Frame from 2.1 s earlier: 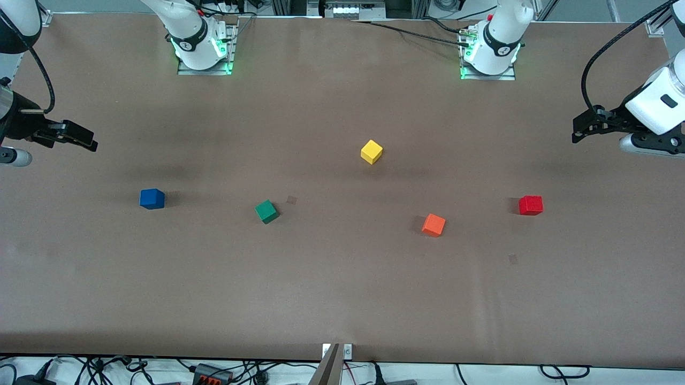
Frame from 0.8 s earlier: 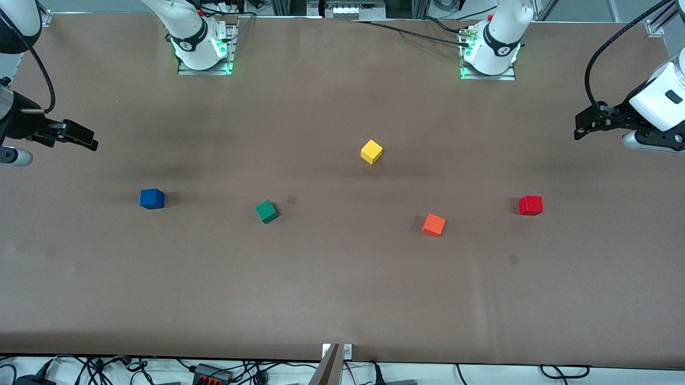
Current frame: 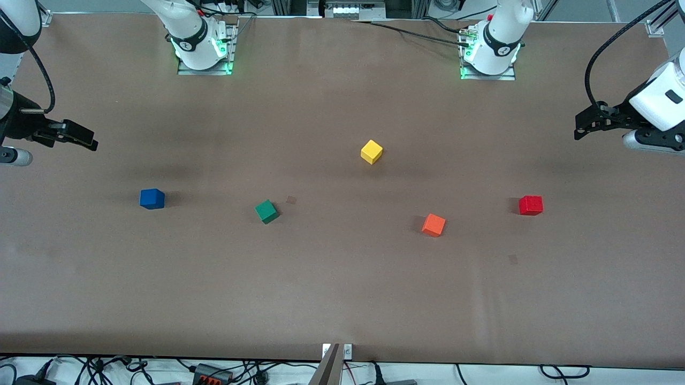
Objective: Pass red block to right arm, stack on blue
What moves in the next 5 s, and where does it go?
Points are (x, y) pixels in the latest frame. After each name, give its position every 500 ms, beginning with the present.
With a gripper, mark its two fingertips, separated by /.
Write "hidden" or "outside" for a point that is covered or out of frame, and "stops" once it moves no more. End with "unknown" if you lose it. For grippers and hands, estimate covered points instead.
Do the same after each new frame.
robot's left gripper: (577, 136)/(621, 141) (577, 136)/(621, 141) (577, 136)/(621, 141) (577, 136)/(621, 141) (578, 140)/(621, 144) (554, 170)/(590, 173) (531, 201)/(562, 202) (517, 208)/(546, 209) (517, 207)/(539, 208) (521, 203)/(537, 206) (534, 192)/(551, 199)
robot's right gripper: (55, 143)/(94, 147) (55, 143)/(94, 147) (54, 144)/(93, 147) (54, 144)/(93, 147) (55, 144)/(94, 147) (55, 144)/(94, 147) (55, 144)/(94, 147) (56, 144)/(95, 147) (57, 144)/(96, 147) (59, 144)/(98, 147) (77, 141)/(113, 143)

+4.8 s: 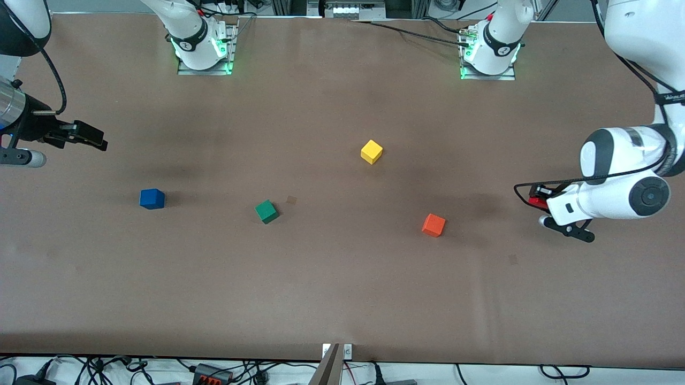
red block: (541, 200) (536, 190) (475, 184) (416, 176) (360, 168) (314, 161) stops
robot's left gripper: (532, 195)/(549, 201) (530, 180)/(546, 192) (469, 164)/(475, 184) (408, 173)/(408, 197) (322, 160)/(327, 185) (310, 151)/(314, 177) stops
robot's right gripper: (65, 145)/(103, 147) (118, 146)/(146, 146) (192, 153)/(207, 151) (232, 162)/(232, 166) (265, 162)/(261, 163) (277, 167)/(268, 164) (283, 167)/(273, 160) (301, 167)/(291, 162) (312, 168)/(303, 163) (319, 164)/(311, 159) (321, 163)/(316, 160)

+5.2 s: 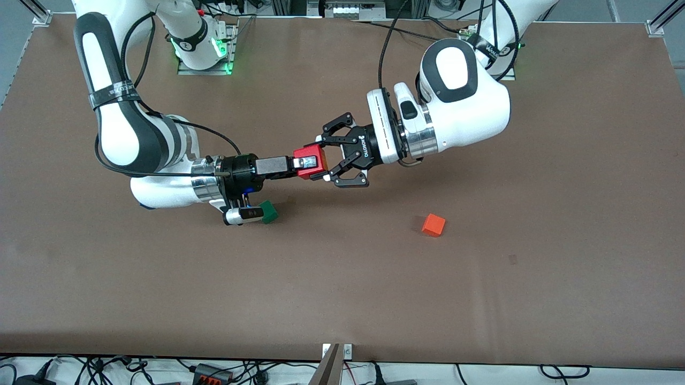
red block: (310, 161) (306, 169) (282, 180) (231, 184) (184, 185) (158, 188) (145, 190) stops
robot's left gripper: (305, 150)/(310, 177) (312, 140)/(318, 182) (349, 138)/(348, 182) (382, 141)/(375, 181) (454, 156)/(456, 190) (492, 151)/(518, 179) (539, 150)/(581, 155) (576, 139)/(620, 135) (570, 126)/(615, 125) stops
robot's right gripper: (321, 163)/(316, 160) (322, 167)/(316, 164) (296, 182)/(293, 179) (232, 186)/(236, 184) (181, 186)/(194, 183) (136, 185)/(153, 184) (133, 192)/(150, 191) (126, 193)/(144, 193) (129, 193)/(146, 193) stops

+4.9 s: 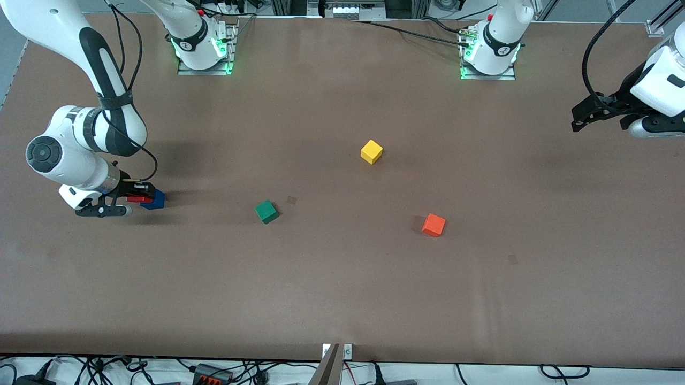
robot's right gripper: (133, 195)/(150, 195) (135, 195)/(152, 195) (136, 195)/(153, 195) (130, 194)/(159, 194) (104, 180)/(136, 180) (65, 172)/(102, 175) (38, 171)/(78, 175) (28, 166)/(69, 170) (25, 162)/(66, 166) (34, 163)/(74, 166) (45, 146)/(84, 149)

